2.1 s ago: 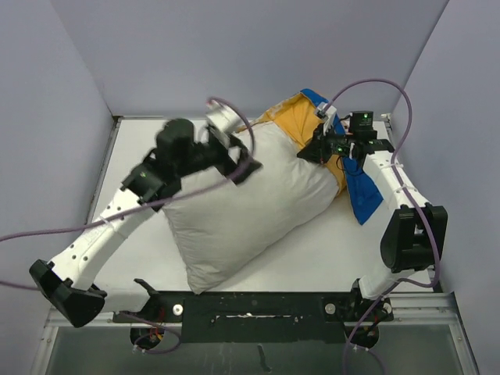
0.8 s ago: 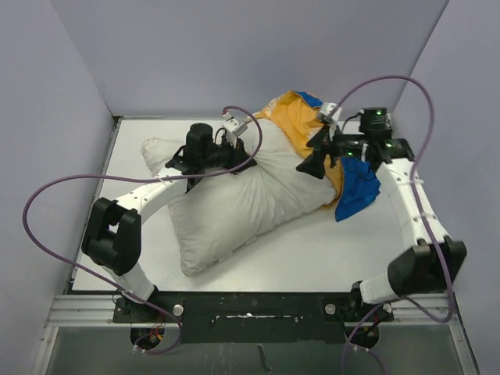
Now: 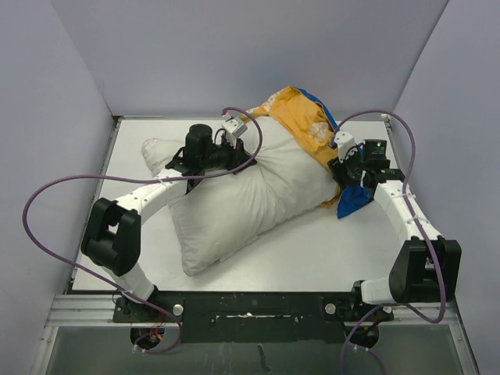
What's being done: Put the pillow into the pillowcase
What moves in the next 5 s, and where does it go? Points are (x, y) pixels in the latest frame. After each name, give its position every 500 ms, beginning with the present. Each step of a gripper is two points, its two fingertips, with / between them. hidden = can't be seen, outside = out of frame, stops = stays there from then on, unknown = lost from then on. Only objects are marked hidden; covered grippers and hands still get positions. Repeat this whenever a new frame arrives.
yellow and blue pillowcase: (322, 145) (329, 159) (337, 174) (338, 177) (337, 177) (334, 171) (326, 162) (326, 161) (327, 161) (333, 159) (336, 159)
robot's left gripper: (256, 160)/(257, 161) (256, 160)/(257, 161) (248, 157)/(250, 158) (255, 155)/(266, 180) (291, 206)/(286, 230) (283, 185)/(284, 186) (289, 191)/(290, 191) (290, 191)/(290, 192) stops
robot's right gripper: (336, 177)/(346, 169) (328, 172)/(329, 171) (301, 163)/(301, 162) (312, 184)/(313, 183) (313, 184)/(313, 184) (300, 158)/(300, 157) (316, 188)/(322, 175) (341, 185)/(361, 173) (339, 178)/(350, 173) (388, 172)/(397, 170) (373, 176)/(391, 168)

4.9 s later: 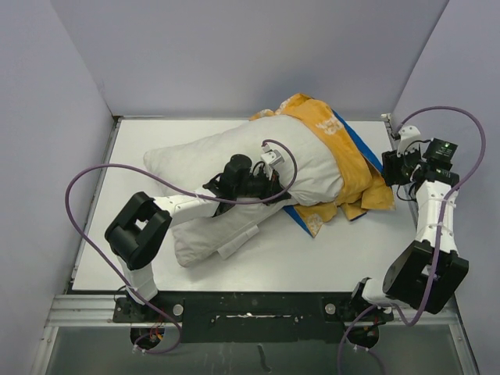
white pillow: (245, 180) (245, 180) (244, 180) (241, 180) (250, 182) (265, 190) (259, 197) (264, 194) (265, 193) (266, 189) (270, 187)
yellow and blue pillowcase: (336, 159) (334, 159) (334, 161) (334, 165) (338, 163) (348, 169) (352, 192) (354, 181) (353, 179) (350, 171) (350, 171)
robot's left gripper: (290, 194)/(291, 195) (290, 195)/(291, 196) (290, 195)/(291, 196) (291, 181)/(291, 182) (296, 187)/(296, 188) (310, 165)/(310, 166) (288, 155)/(288, 155) (288, 152)/(288, 152) (290, 153)/(291, 153) (298, 150)/(298, 150) (297, 149)/(297, 150)
robot's right gripper: (382, 173)/(397, 168) (329, 183)/(342, 171) (341, 179)/(342, 178) (299, 172)/(300, 171) (303, 174)/(303, 174) (304, 139)/(304, 138) (299, 161)/(305, 148) (322, 197)/(336, 168) (313, 195)/(332, 180) (313, 170)/(316, 169) (310, 185)/(311, 183)

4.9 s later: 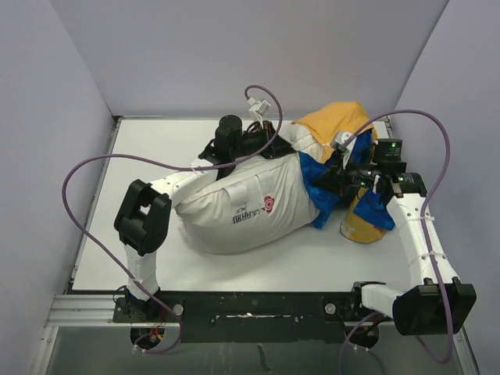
white pillow: (270, 187) (272, 187) (272, 183) (271, 177) (267, 174) (262, 172) (258, 182) (255, 193) (254, 188) (253, 186) (258, 179)
yellow and blue pillowcase: (350, 170) (351, 176) (352, 172) (348, 160) (340, 154) (334, 149) (335, 156) (330, 160) (326, 153) (325, 150) (320, 133)
robot's left gripper: (296, 149)/(297, 149) (300, 148)/(301, 148) (284, 138)/(293, 141) (261, 131)/(277, 159) (261, 165)/(262, 168) (257, 159)/(258, 160) (263, 149)/(264, 149) (247, 146)/(253, 147) (222, 149)/(240, 162) (209, 218)/(233, 233) (236, 214)/(238, 215)
robot's right gripper: (311, 182)/(312, 180) (288, 195)/(288, 194) (310, 175)/(310, 174) (306, 166)/(308, 162) (295, 177)/(305, 158) (300, 159)/(301, 158) (270, 132)/(271, 131) (282, 159)/(293, 141) (311, 182)/(325, 154) (313, 185)/(317, 181) (283, 150)/(283, 149)

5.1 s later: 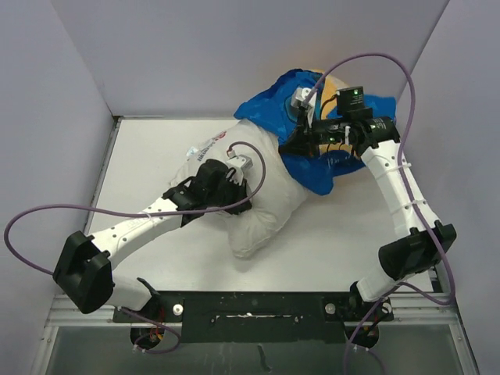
white pillow: (259, 177) (262, 173) (267, 171) (266, 170) (266, 168) (267, 169) (270, 173) (273, 177) (270, 186) stops
yellow and blue pillowcase: (319, 127) (334, 141) (336, 145) (338, 145) (343, 145) (348, 144) (354, 141) (360, 138) (353, 157) (345, 153) (344, 152)
robot's left gripper: (249, 205)/(251, 205) (240, 198)/(251, 203) (241, 184)/(258, 204) (264, 200)/(275, 226) (281, 195)/(286, 227) (288, 191)/(286, 217) (281, 193)/(281, 194) (267, 152)/(268, 154) (252, 149)/(253, 149) (247, 144)/(248, 144) (248, 146)/(248, 146)
robot's right gripper: (278, 151)/(278, 150) (293, 191)/(299, 176) (343, 162)/(365, 139) (402, 156)/(403, 156) (379, 173)/(408, 159) (316, 208)/(329, 185) (312, 183)/(321, 174) (295, 128)/(296, 126) (292, 159)/(300, 138) (331, 169)/(350, 138) (349, 165)/(358, 158)

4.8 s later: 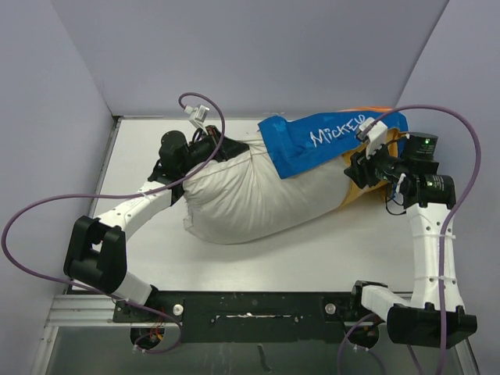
white pillow: (272, 186) (272, 186) (264, 183) (263, 184) (262, 185) (262, 185) (255, 183) (259, 196) (258, 188) (256, 183) (258, 182)
yellow and blue pillowcase: (344, 152) (344, 152) (334, 144) (336, 145) (334, 144) (332, 143) (328, 142) (342, 172) (343, 159) (342, 153) (343, 154)
robot's left gripper: (247, 145)/(248, 145) (248, 146)/(248, 147) (242, 142)/(243, 142) (243, 144)/(244, 144) (199, 127)/(219, 135) (235, 145)/(252, 173) (243, 163)/(244, 165) (251, 162)/(252, 162) (202, 138)/(225, 144) (178, 199)/(200, 199) (195, 210)/(206, 205)
robot's right gripper: (345, 170)/(354, 162) (347, 160)/(351, 157) (315, 146)/(315, 145) (295, 153)/(296, 153) (306, 151)/(307, 151) (305, 151)/(306, 151) (291, 135)/(291, 135) (292, 153)/(294, 151) (323, 159)/(341, 132) (324, 185)/(339, 172) (335, 177)/(336, 176)

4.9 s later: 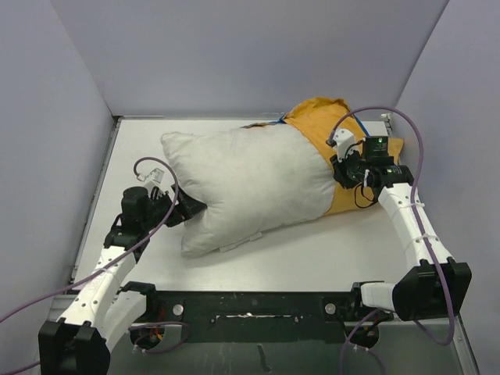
white pillow: (256, 181) (264, 186) (269, 189) (267, 185) (265, 183) (261, 180) (260, 182) (255, 178) (253, 183) (260, 216) (262, 224)
yellow and blue pillowcase: (342, 154) (345, 153) (344, 151) (344, 148) (345, 147) (345, 151) (344, 154) (346, 177) (341, 188) (315, 161) (308, 153)
robot's left gripper: (191, 212)/(206, 205) (227, 206)/(228, 206) (216, 211)/(232, 211) (237, 191)/(256, 212) (301, 195)/(304, 225) (293, 196)/(294, 198) (295, 196)/(296, 198) (283, 179)/(284, 180) (289, 181)/(290, 182) (284, 186)/(285, 187) (284, 189)/(285, 190)
robot's right gripper: (336, 177)/(338, 175) (294, 158)/(294, 157) (307, 188)/(316, 175) (343, 187)/(359, 170) (353, 190)/(367, 182) (339, 201)/(354, 191) (339, 195)/(353, 190) (318, 173)/(319, 172) (319, 183)/(320, 182) (296, 171)/(297, 170) (330, 197)/(344, 177)

